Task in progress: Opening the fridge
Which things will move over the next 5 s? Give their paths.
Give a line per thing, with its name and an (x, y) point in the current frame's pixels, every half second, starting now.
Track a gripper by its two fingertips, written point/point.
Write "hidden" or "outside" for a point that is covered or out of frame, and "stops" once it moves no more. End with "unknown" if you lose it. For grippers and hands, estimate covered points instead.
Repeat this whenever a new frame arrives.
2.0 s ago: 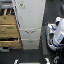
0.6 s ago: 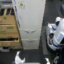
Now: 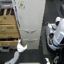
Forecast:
left gripper: (21, 39)/(27, 44) (17, 32)/(22, 34) (12, 28)/(19, 29) (12, 25)/(18, 26) (14, 23)/(20, 24) (16, 21)/(22, 22) (17, 20)/(23, 21) (16, 19)/(22, 20) (15, 18)/(20, 19) (15, 17)/(20, 18) (16, 17)/(20, 17)

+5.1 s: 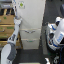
white fridge door: (29, 13) (29, 13) (29, 13) (29, 14) (29, 17) (40, 21) (52, 23) (54, 23) stops
left gripper: (16, 16)/(20, 17) (16, 16)/(19, 17) (16, 17)/(18, 17) (16, 20)/(18, 20) (20, 29)/(22, 29) (28, 39)/(29, 40) (42, 46)/(42, 47) (51, 47)/(52, 48) (45, 44)/(46, 45) (39, 42)/(40, 42) (22, 39)/(25, 39)

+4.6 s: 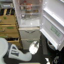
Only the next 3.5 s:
left gripper: (38, 41)/(39, 42) (18, 38)/(21, 38) (4, 39)/(9, 39) (0, 46)/(3, 47) (0, 54)/(5, 55) (1, 56)/(8, 57) (4, 55)/(10, 56) (5, 55)/(12, 57)

